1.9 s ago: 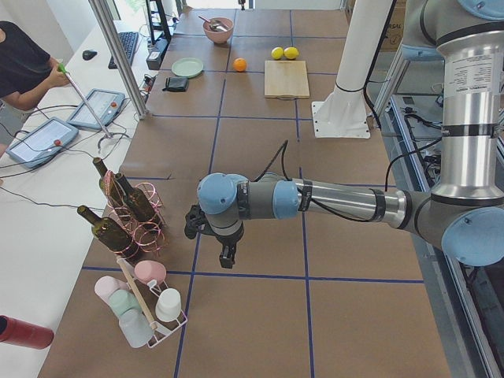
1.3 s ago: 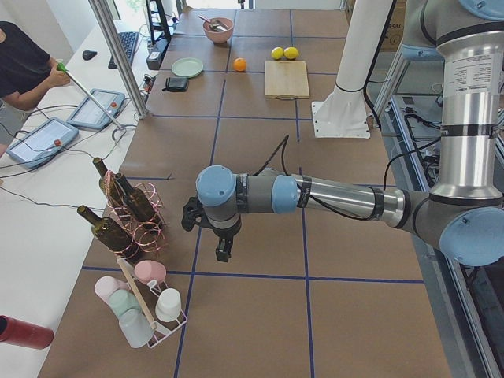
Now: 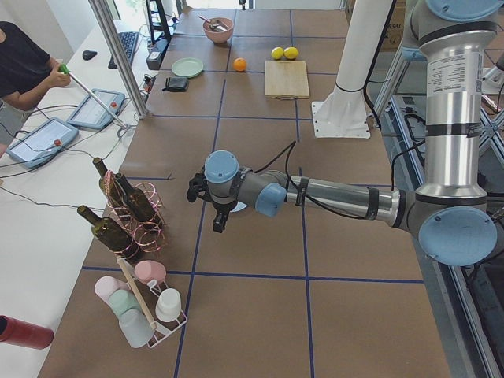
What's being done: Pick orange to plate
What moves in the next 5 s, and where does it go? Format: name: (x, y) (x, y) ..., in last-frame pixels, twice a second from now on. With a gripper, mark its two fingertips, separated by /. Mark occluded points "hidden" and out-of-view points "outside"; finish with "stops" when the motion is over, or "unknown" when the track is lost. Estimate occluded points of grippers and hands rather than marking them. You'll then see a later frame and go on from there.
light blue plate: (230, 198) (230, 198) (230, 198) (230, 197) (230, 194) (232, 177) (236, 148) (240, 119) stops
left gripper: (216, 230)/(220, 232) (224, 224)/(226, 223) (230, 220)/(231, 215) (232, 217)/(233, 214) (231, 213)/(232, 209) (232, 194)/(233, 191) (236, 162)/(236, 160) (239, 131)/(240, 129) (244, 129)/(245, 127) stops
right gripper: (241, 10)/(244, 10) (242, 11)/(245, 11) (243, 11)/(246, 11) (243, 11)/(246, 11) (243, 11)/(246, 11) (243, 11)/(246, 11) (244, 12)/(247, 12) (245, 12)/(248, 12) (245, 13)/(248, 13) (241, 26)/(244, 25) (238, 40)/(239, 38)

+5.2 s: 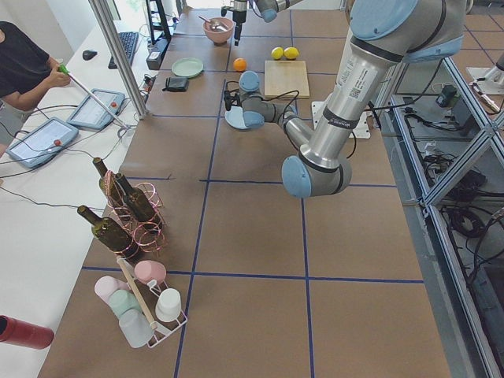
orange: (240, 65) (240, 65) (240, 65) (240, 65) (240, 65) (239, 65) (236, 66) (238, 81) (240, 98) (241, 107) (242, 113)
left gripper: (246, 128)/(247, 126) (246, 128)/(247, 126) (246, 128)/(247, 126) (246, 128)/(247, 126) (246, 128)/(247, 126) (246, 126)/(247, 123) (248, 122)/(249, 119) (249, 120)/(251, 117) (250, 121)/(252, 117) (250, 124)/(253, 121) (250, 126)/(253, 122)
right gripper: (236, 46)/(237, 43) (238, 58)/(239, 55) (239, 64)/(240, 60) (239, 66)/(240, 62) (239, 68)/(240, 63) (238, 69)/(239, 63) (235, 69)/(237, 64) (237, 84)/(239, 79) (239, 101)/(241, 96) (239, 110)/(242, 105) (239, 115)/(242, 110)

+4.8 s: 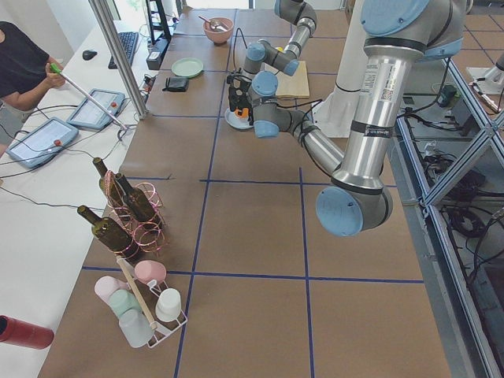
left gripper: (250, 126)/(253, 123) (250, 125)/(253, 122) (245, 136)/(248, 133) (224, 176)/(228, 176) (206, 213)/(212, 216) (213, 231)/(220, 233) (221, 249)/(227, 251) (222, 254)/(228, 256) (215, 247)/(221, 250) (212, 251)/(219, 253) (219, 262)/(225, 264)
right gripper: (239, 115)/(242, 109) (240, 113)/(242, 108) (242, 96)/(244, 91) outside outside outside outside (241, 9)/(245, 9) stops

